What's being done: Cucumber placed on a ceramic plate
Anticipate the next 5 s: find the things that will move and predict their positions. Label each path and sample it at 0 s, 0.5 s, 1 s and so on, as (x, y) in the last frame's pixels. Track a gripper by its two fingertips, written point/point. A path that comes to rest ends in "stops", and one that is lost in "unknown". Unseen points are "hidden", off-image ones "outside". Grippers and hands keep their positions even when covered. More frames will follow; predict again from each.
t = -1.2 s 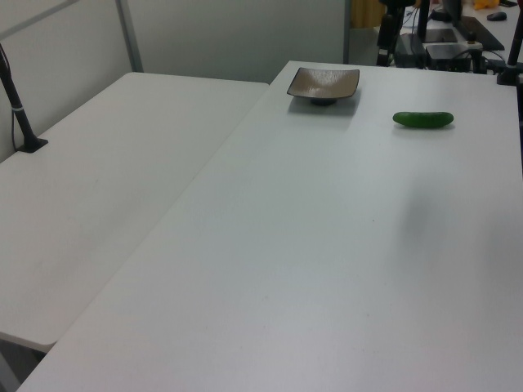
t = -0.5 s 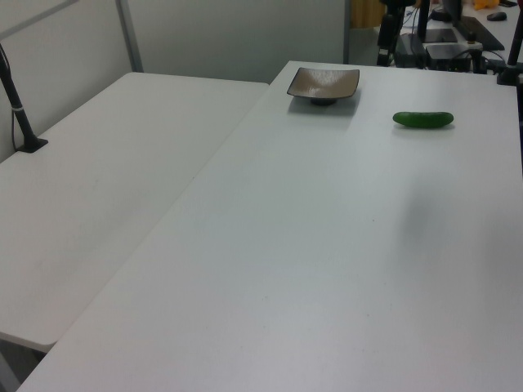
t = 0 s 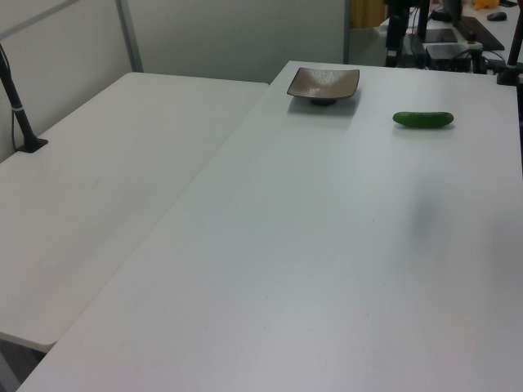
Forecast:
green cucumber: (423, 120) (423, 120) (423, 120) (423, 120) (423, 120) (423, 120) (423, 120) (423, 120) (423, 120) (423, 119) (414, 88)
gripper: (396, 56)/(391, 68) (404, 49)/(412, 61) (416, 42)/(425, 52) (434, 36)/(440, 46) (422, 57)/(426, 70) (418, 84)/(421, 97) (422, 105)/(426, 119) (422, 114)/(426, 128) (423, 118)/(426, 129) (424, 119)/(427, 127) (416, 91)/(418, 99)

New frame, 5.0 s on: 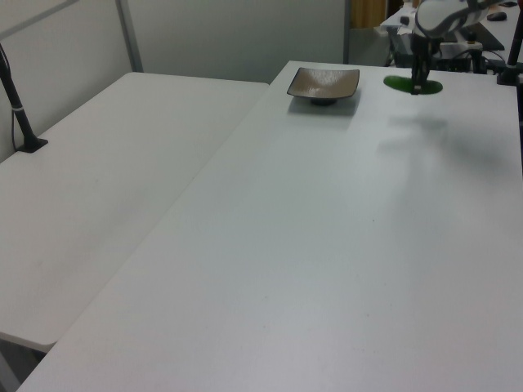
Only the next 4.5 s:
green cucumber: (413, 85) (397, 71) (364, 53) (337, 56) (326, 64) (321, 79) (319, 85) stops
gripper: (414, 88)/(416, 96) (398, 73)/(397, 80) (367, 55)/(362, 62) (338, 58)/(332, 65) (328, 67)/(321, 75) (329, 63)/(319, 75) (337, 42)/(324, 57) (368, 31)/(358, 42) (410, 22)/(400, 32) (430, 26)/(420, 36)

